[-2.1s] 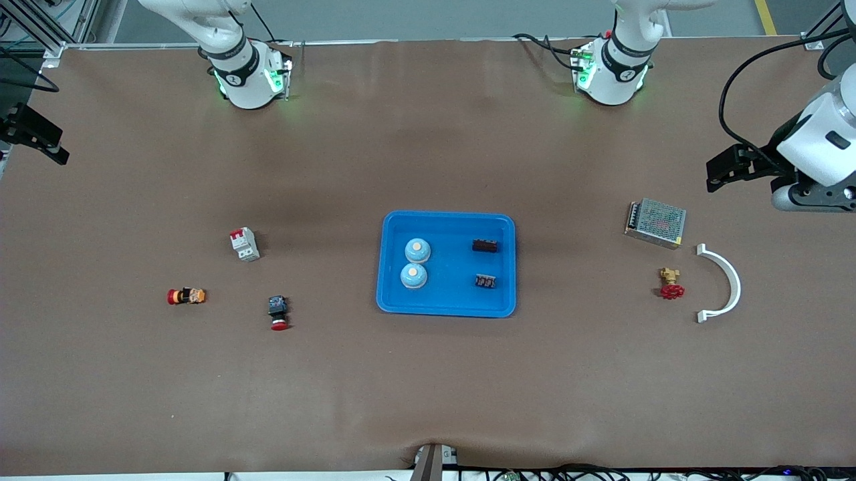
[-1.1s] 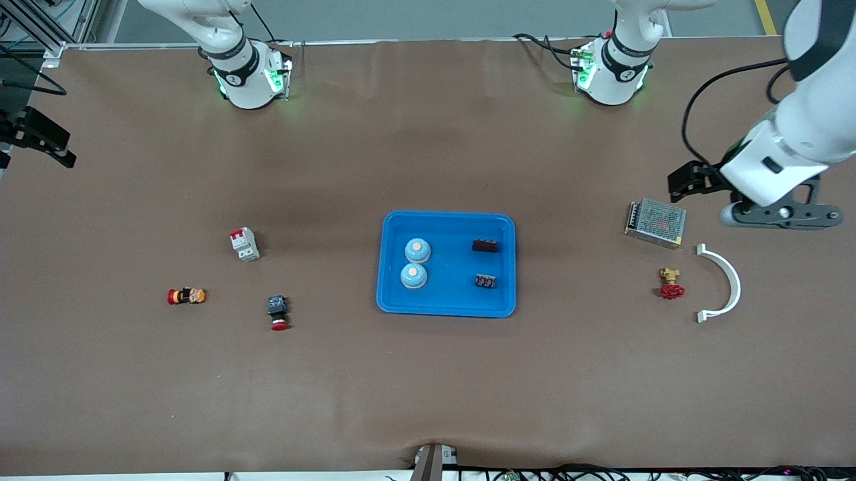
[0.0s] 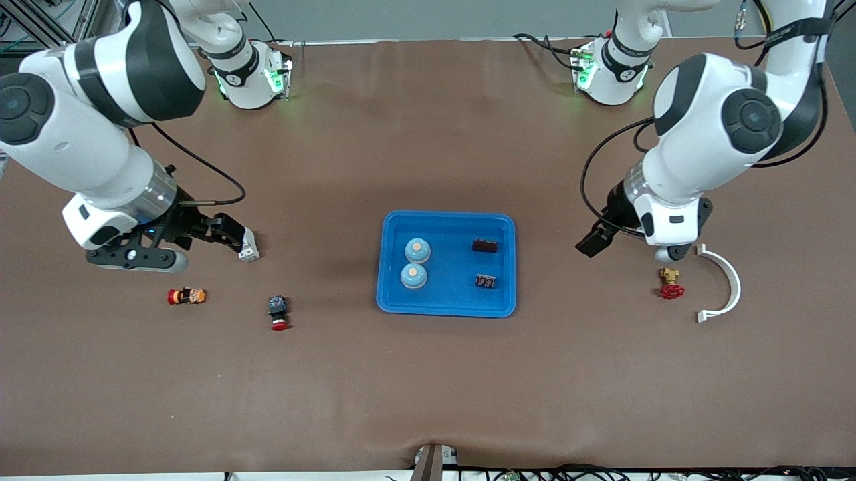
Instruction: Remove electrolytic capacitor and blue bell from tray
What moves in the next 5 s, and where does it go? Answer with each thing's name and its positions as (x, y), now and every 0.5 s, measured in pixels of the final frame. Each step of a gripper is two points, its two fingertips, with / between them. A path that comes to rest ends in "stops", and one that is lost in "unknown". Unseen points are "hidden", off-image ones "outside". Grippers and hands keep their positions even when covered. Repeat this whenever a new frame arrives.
robot's left gripper: (581, 248)/(605, 216) (548, 265)/(556, 227) (518, 284)/(518, 246) (500, 289)/(502, 253) (490, 286)/(493, 251) (490, 292)/(494, 258) (486, 294)/(491, 260) (482, 294)/(487, 261) (482, 296)/(487, 263) (482, 295)/(488, 263) (483, 288)/(486, 272)
robot's right gripper: (191, 245)/(238, 247) (275, 254)/(319, 257) (340, 262)/(381, 265) (373, 268)/(411, 271) (377, 273)/(414, 275) (388, 273)/(424, 274) (389, 274)/(425, 274) (391, 273)/(426, 273) stops

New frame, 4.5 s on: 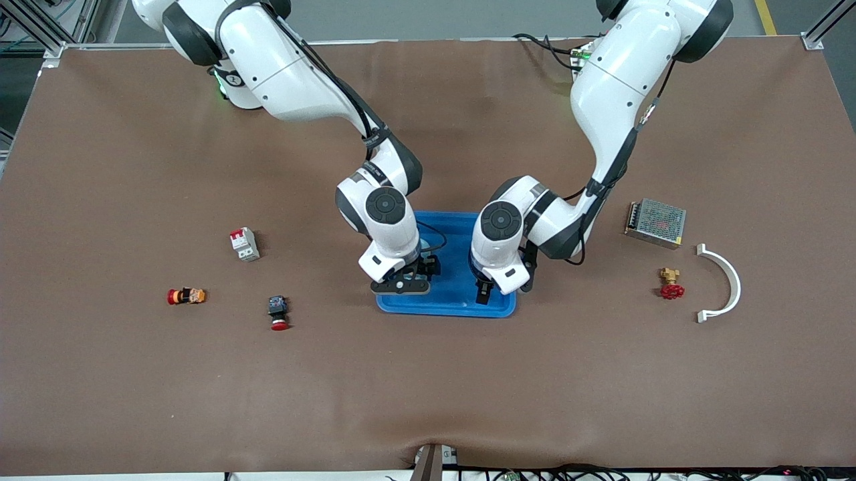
light blue bell: hidden hidden hidden hidden hidden hidden (352, 290) (301, 306) (238, 324) (221, 334) (227, 330)
robot's left gripper: (482, 295)/(488, 263) (483, 289)/(486, 272) (480, 286)/(483, 274) (489, 286)/(494, 275) (509, 287)/(519, 278) (539, 286)/(552, 281) (571, 275)/(585, 275) (603, 250)/(617, 251) (592, 237)/(606, 240) (577, 234)/(590, 236) (594, 235)/(607, 236)
robot's right gripper: (393, 278)/(428, 277) (394, 278)/(429, 278) (397, 276)/(431, 275) (402, 277)/(427, 276) (403, 279)/(428, 278) (396, 273)/(422, 273) (343, 286)/(372, 285) (284, 306)/(314, 302) (222, 324)/(252, 316) (206, 338)/(234, 329) (212, 336)/(239, 326)

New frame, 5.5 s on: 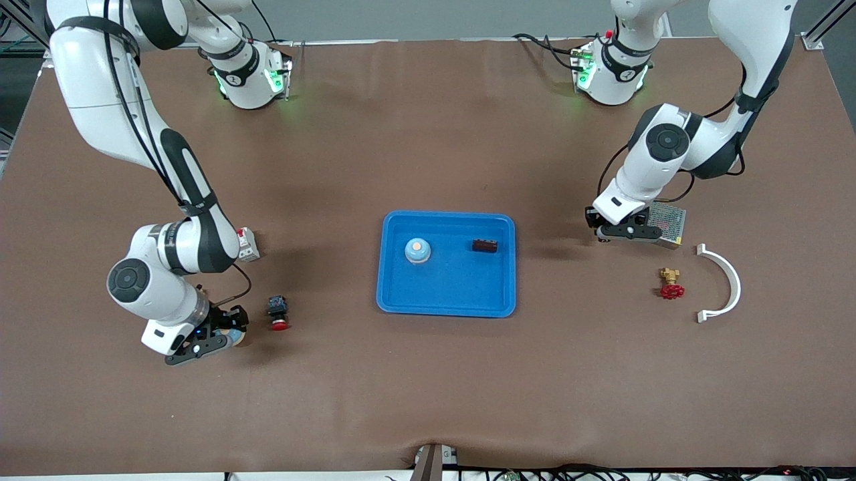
robot's left gripper: (597, 232)/(610, 233) (594, 231)/(607, 232) (590, 230)/(603, 231) (591, 232)/(603, 233) (594, 236)/(606, 237) (590, 237)/(611, 239) (589, 243)/(624, 242) (600, 265)/(634, 256) (580, 288)/(600, 263) (552, 285)/(563, 254) (540, 273)/(548, 239)
robot's right gripper: (216, 338)/(242, 329) (220, 336)/(245, 327) (218, 337)/(243, 328) (212, 339)/(246, 326) (207, 348)/(243, 334) (216, 350)/(254, 340) (263, 330)/(302, 327) (302, 313)/(342, 314) (351, 287)/(390, 291) (370, 276)/(407, 279) (389, 262)/(425, 265)

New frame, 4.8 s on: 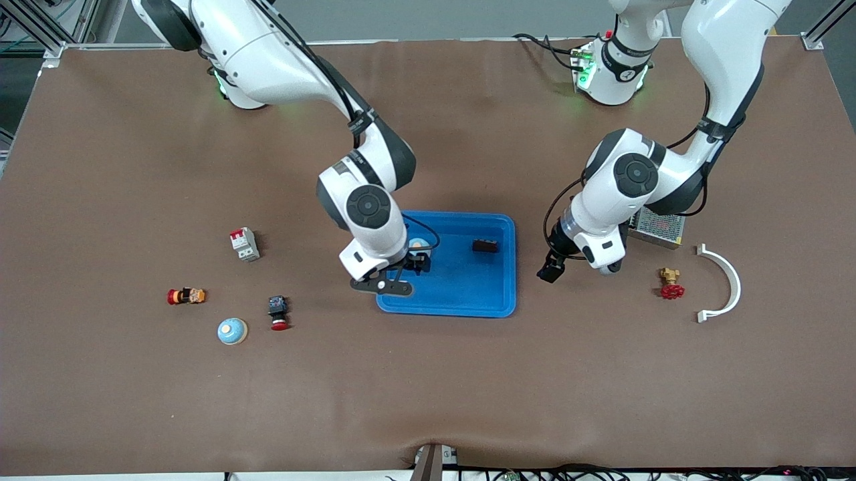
robot's left gripper: (542, 275)/(551, 243) (538, 275)/(541, 239) (535, 278)/(536, 239) (504, 265)/(507, 229) (483, 262)/(486, 227) (485, 262)/(489, 228) (481, 259)/(485, 225) (480, 258)/(485, 225) (480, 258)/(485, 225) (484, 255)/(486, 234) (484, 251)/(486, 241)
robot's right gripper: (381, 267)/(417, 270) (395, 257)/(431, 259) (401, 254)/(435, 255) (399, 252)/(434, 253) (400, 252)/(434, 253) (400, 253)/(434, 253) (400, 254)/(433, 254) (402, 254)/(431, 254) (406, 255)/(429, 255) (405, 256)/(428, 257) (397, 253)/(422, 254)

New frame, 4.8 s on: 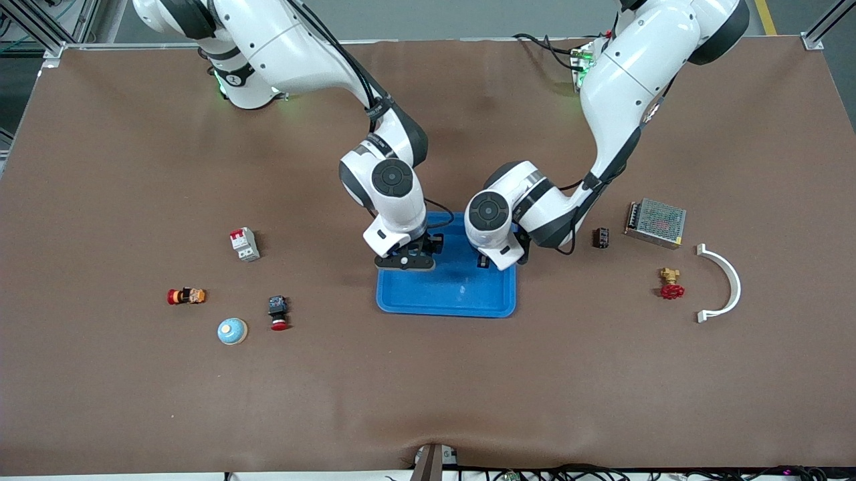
light blue bell: hidden hidden (239, 250) (204, 252) (151, 254) (139, 246) (138, 240) (152, 240) (166, 239) (177, 240) (184, 243)
robot's left gripper: (484, 251)/(486, 240) (486, 252)/(488, 241) (496, 260)/(500, 249) (509, 264)/(515, 254) (519, 271)/(527, 261) (522, 272)/(533, 265) (533, 278)/(545, 274) (527, 278)/(539, 275) (556, 282)/(568, 281) (581, 286)/(593, 287) (586, 283)/(598, 284)
robot's right gripper: (404, 254)/(428, 255) (370, 253)/(397, 253) (263, 256)/(294, 252) (177, 259)/(207, 250) (139, 261)/(167, 250) (130, 252)/(157, 241) (131, 248)/(156, 236) (145, 247)/(169, 237) (159, 245)/(182, 236) (168, 247)/(191, 238) (180, 255)/(202, 246)

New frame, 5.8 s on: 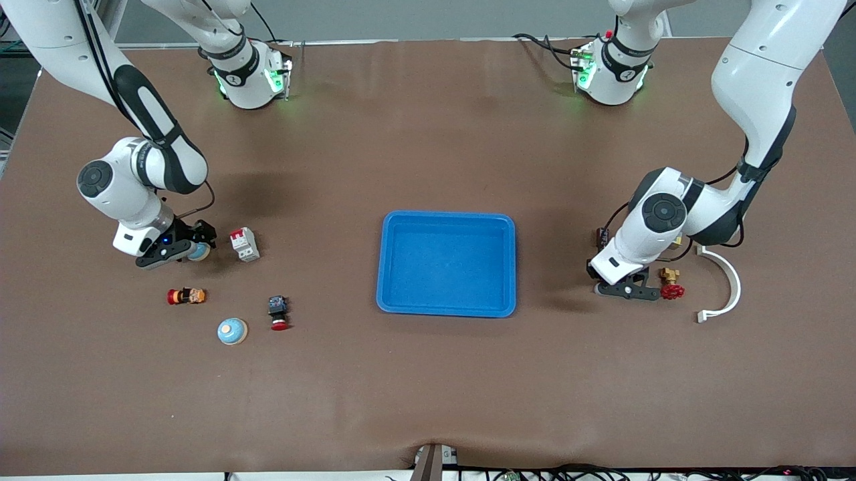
robot's left gripper: (601, 282)/(613, 283) (599, 281)/(611, 282) (598, 281)/(610, 282) (598, 282)/(610, 283) (598, 284)/(609, 285) (591, 284)/(618, 286) (588, 285)/(620, 287) (591, 291)/(628, 292) (587, 300)/(622, 296) (583, 308)/(614, 297) (629, 327)/(663, 311)
robot's right gripper: (180, 258)/(211, 246) (178, 264)/(211, 251) (133, 266)/(171, 252) (90, 239)/(135, 227) (45, 177)/(98, 169) (32, 123)/(89, 119) (39, 125)/(94, 124) (39, 124)/(93, 127) (37, 126)/(92, 127) (31, 127)/(87, 128) (30, 132)/(86, 133)

